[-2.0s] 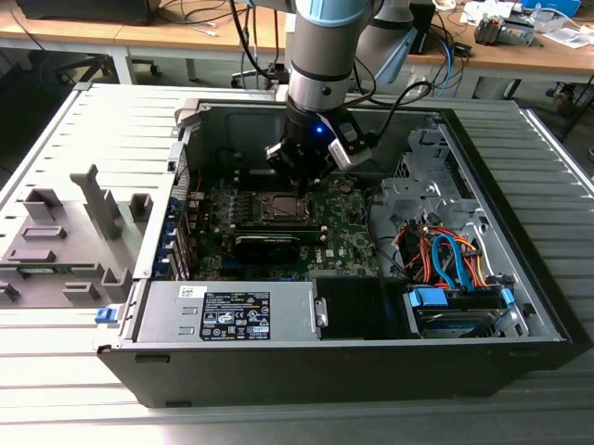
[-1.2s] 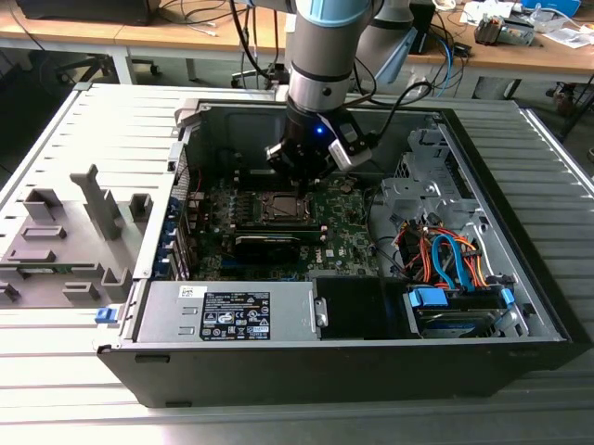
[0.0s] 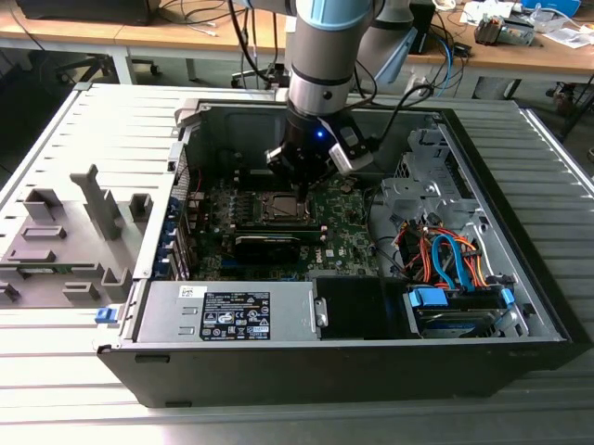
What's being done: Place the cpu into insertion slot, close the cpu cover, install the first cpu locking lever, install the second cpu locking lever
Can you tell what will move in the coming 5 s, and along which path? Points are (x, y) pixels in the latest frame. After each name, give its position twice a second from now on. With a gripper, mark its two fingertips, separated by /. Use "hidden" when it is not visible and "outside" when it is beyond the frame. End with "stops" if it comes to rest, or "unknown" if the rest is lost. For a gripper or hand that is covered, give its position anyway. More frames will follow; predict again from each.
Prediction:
gripper: (301, 199)/(301, 199) (302, 203)/(301, 203) (302, 205)/(302, 205) (303, 208)/(302, 208) (303, 211)/(303, 211) (300, 214)/(300, 214) (297, 216)/(297, 216) (297, 219)/(297, 219) (296, 220)/(295, 220) (291, 220)/(291, 220) (284, 221)/(284, 221)

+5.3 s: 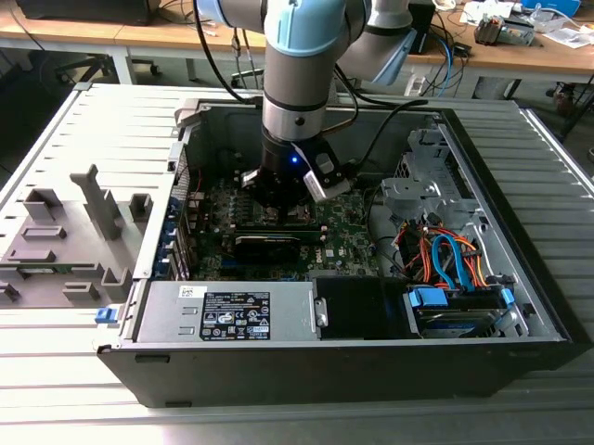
gripper: (282, 221)/(281, 221) (274, 221)/(274, 221) (270, 221)/(270, 221) (266, 222)/(266, 222) (266, 223)/(266, 223) (265, 223)/(265, 223) (262, 222)/(262, 222) stops

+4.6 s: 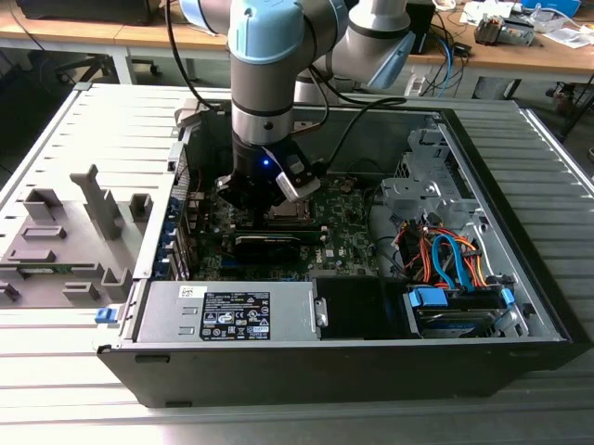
gripper: (259, 222)/(259, 222) (259, 221)/(259, 221) (259, 217)/(259, 217) (268, 216)/(267, 216) (276, 216)/(276, 216) (284, 216)/(283, 216) (286, 216)/(286, 216) (287, 211)/(286, 211) (287, 209)/(287, 209) (287, 205)/(287, 205) (287, 201)/(287, 201)

